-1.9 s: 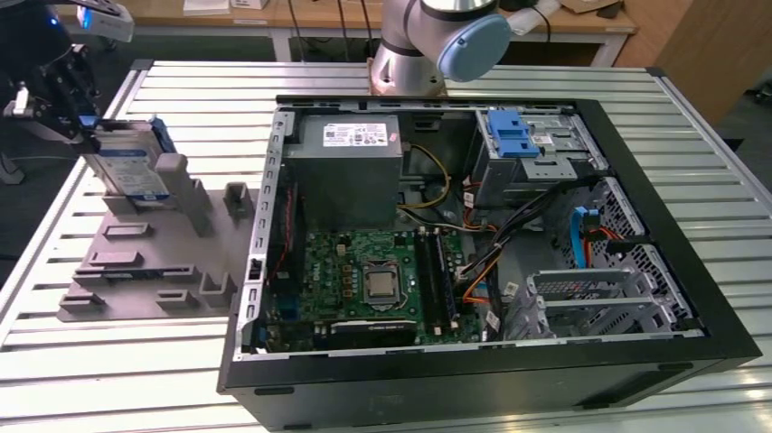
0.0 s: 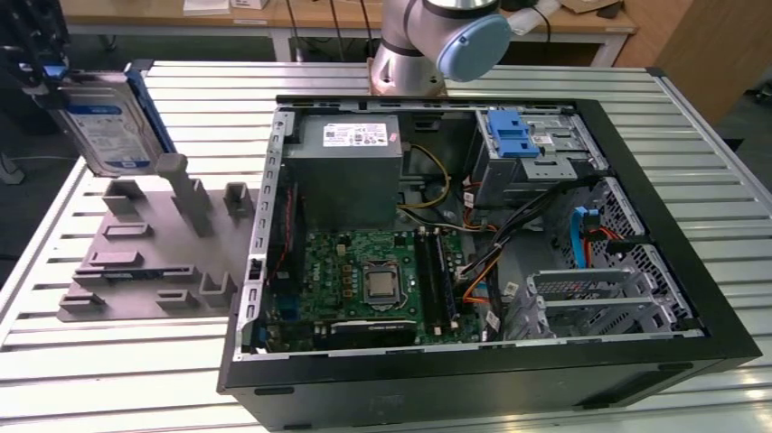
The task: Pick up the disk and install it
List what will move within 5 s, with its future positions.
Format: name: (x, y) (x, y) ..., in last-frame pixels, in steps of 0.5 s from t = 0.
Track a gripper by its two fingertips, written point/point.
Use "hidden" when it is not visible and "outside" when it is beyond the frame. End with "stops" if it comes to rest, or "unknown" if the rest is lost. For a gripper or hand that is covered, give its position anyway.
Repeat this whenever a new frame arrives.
hard drive in blue caddy: (111, 124) (103, 110) (96, 97) (89, 84) (79, 68) (71, 53) (64, 40) (67, 35) (75, 34) (84, 34) (105, 34)
robot gripper: (59, 102)/(66, 89) (47, 86)/(55, 73) (34, 70)/(43, 57) (22, 53)/(31, 41) (9, 35)/(18, 23) (0, 19)/(8, 8) outside outside outside outside outside

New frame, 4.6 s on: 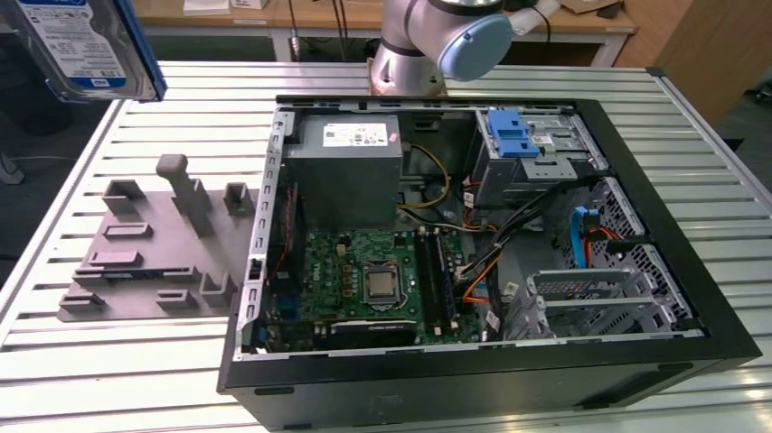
hard drive in blue caddy: (86, 34) (110, 34) (132, 34) (152, 35) (164, 38) (164, 46) (160, 56) (164, 63) (185, 68) (206, 69) (229, 69)
robot gripper: outside outside outside outside outside (97, 3)/(104, 0) (90, 12)/(98, 1) (96, 18)/(103, 6) (120, 23)/(126, 10) (143, 26)/(149, 12) (172, 27)/(177, 14)

